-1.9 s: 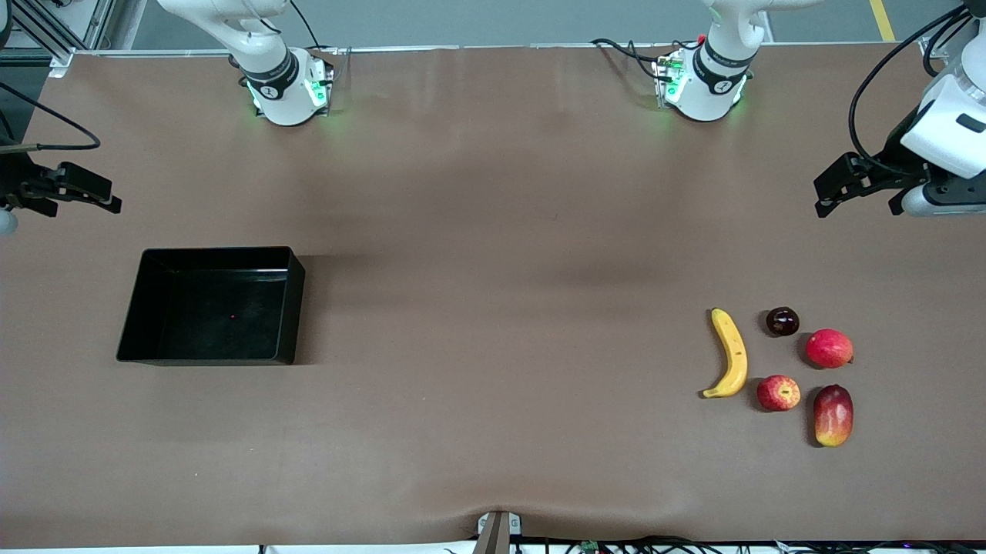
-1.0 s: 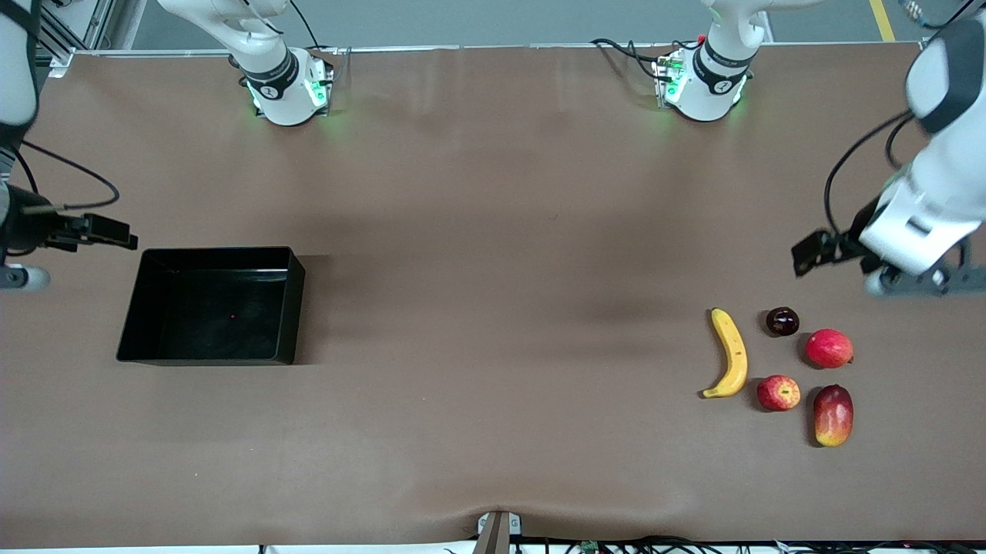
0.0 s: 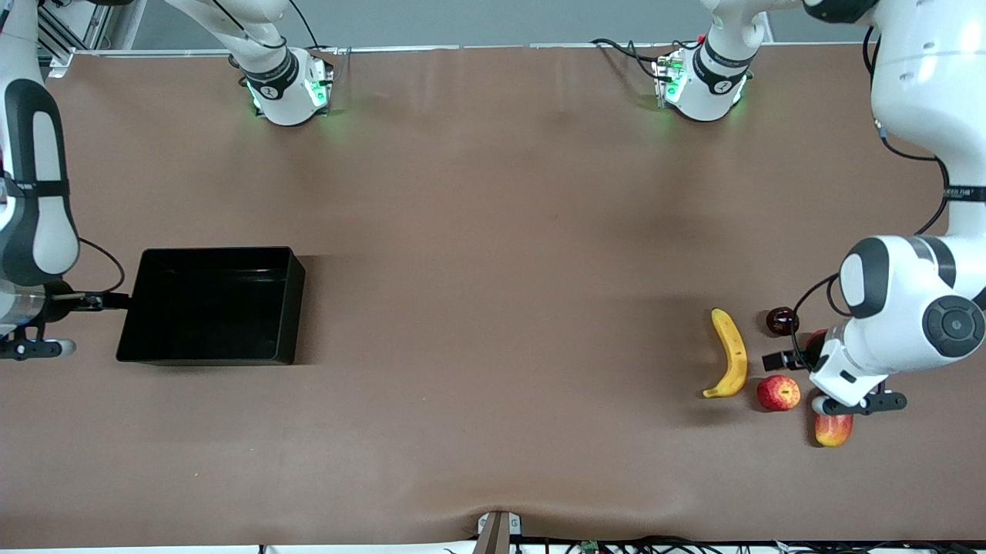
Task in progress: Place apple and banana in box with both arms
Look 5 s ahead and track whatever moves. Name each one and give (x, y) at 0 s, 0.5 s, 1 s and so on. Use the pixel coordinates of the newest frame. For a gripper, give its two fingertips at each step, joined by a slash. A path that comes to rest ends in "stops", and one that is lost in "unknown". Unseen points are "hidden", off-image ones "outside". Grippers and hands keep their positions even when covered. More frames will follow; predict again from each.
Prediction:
black box: (211, 306) (215, 301) (218, 295) (260, 287) (366, 289) (470, 294) (520, 296) stops
red apple: (778, 392) (778, 392) (778, 392) (778, 392) (779, 394) (781, 397) (774, 394) (718, 363) (616, 328) hidden hidden
robot's left gripper: (768, 366)/(814, 361) (764, 393)/(808, 387) (771, 392)/(814, 388) (766, 393)/(810, 390) (762, 395)/(803, 392) (769, 401)/(798, 399) (762, 395)/(793, 393) (700, 367)/(731, 362) (589, 325)/(619, 320) (551, 300)/(579, 295) (539, 295)/(566, 289)
robot's right gripper: (81, 305)/(127, 304) (114, 309)/(142, 307) (140, 303)/(142, 303) (173, 286)/(175, 285) (293, 284)/(296, 284) (397, 290)/(400, 290) (446, 290)/(449, 290) (387, 294)/(419, 296) (266, 289)/(317, 296) (133, 248)/(188, 256) (84, 207)/(144, 211)

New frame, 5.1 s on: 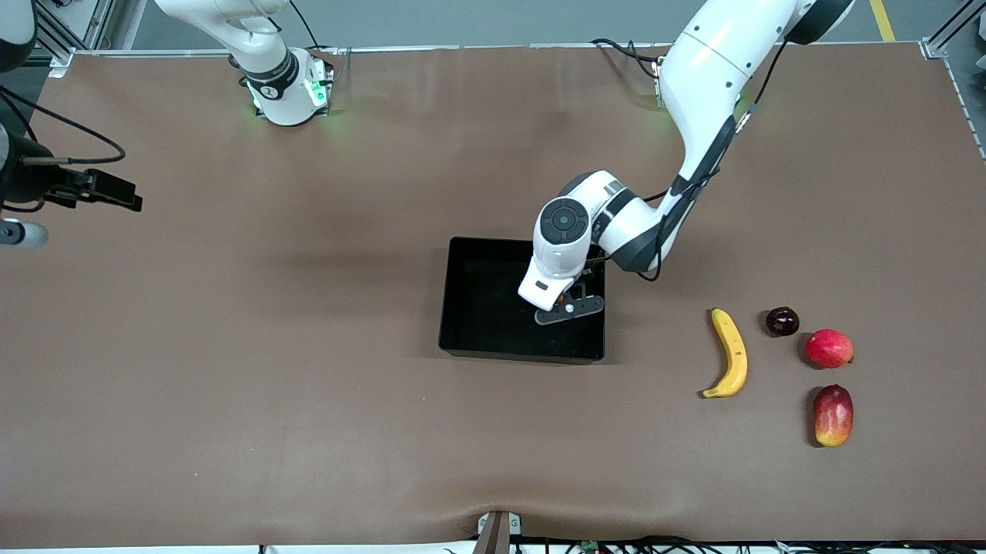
yellow banana: (729, 354) (729, 354) (729, 354) (727, 354) (724, 354) (721, 354) (675, 338) (579, 315) (515, 306) (501, 308) (499, 311)
robot's left gripper: (536, 298)/(570, 290) (579, 315)/(626, 303) (701, 346)/(751, 344) (726, 357)/(768, 359) (727, 361)/(760, 362) (729, 364)/(745, 365) (691, 349)/(710, 351) (569, 319)/(588, 321) (510, 317)/(527, 319) (505, 317)/(520, 319) (496, 320)/(517, 322)
robot's right gripper: (78, 202)/(138, 205) (35, 201)/(96, 195) (9, 206)/(77, 200) (24, 209)/(88, 201) (32, 208)/(94, 200) (37, 208)/(98, 200) (38, 208)/(97, 200) (37, 208)/(94, 200) (41, 211)/(97, 202) stops

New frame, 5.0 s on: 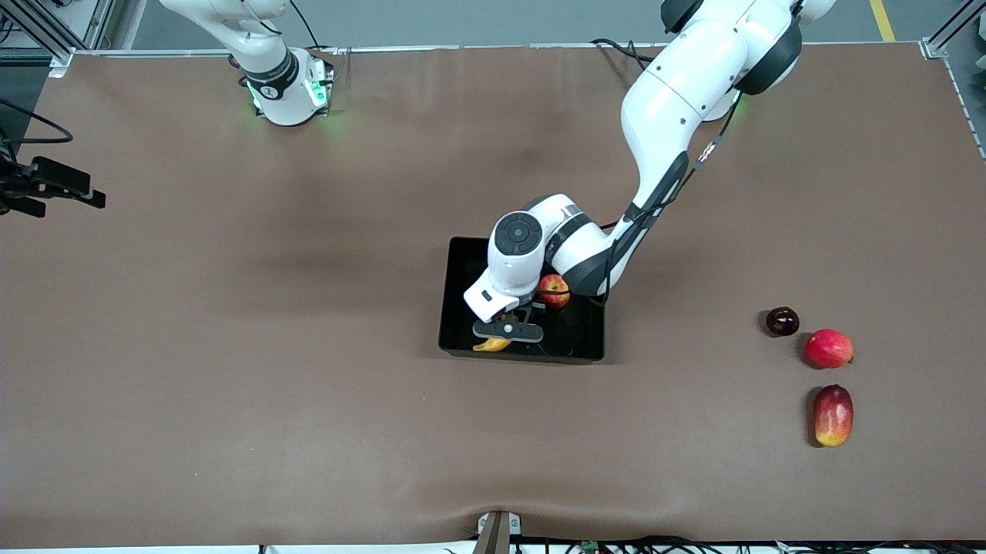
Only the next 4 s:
robot's left gripper: (496, 320)/(517, 322) (545, 345)/(597, 340) (695, 329)/(753, 314) (785, 288)/(849, 275) (803, 235)/(871, 227) (795, 203)/(860, 197) (819, 192)/(885, 191) (814, 193)/(879, 192) (827, 198)/(895, 196)
robot's right gripper: (46, 211)/(102, 202) (45, 210)/(101, 201) (49, 224)/(106, 214) (58, 230)/(115, 220) (79, 215)/(135, 201) (62, 219)/(123, 206) (56, 218)/(117, 206) (59, 217)/(120, 205) (77, 209)/(135, 195)

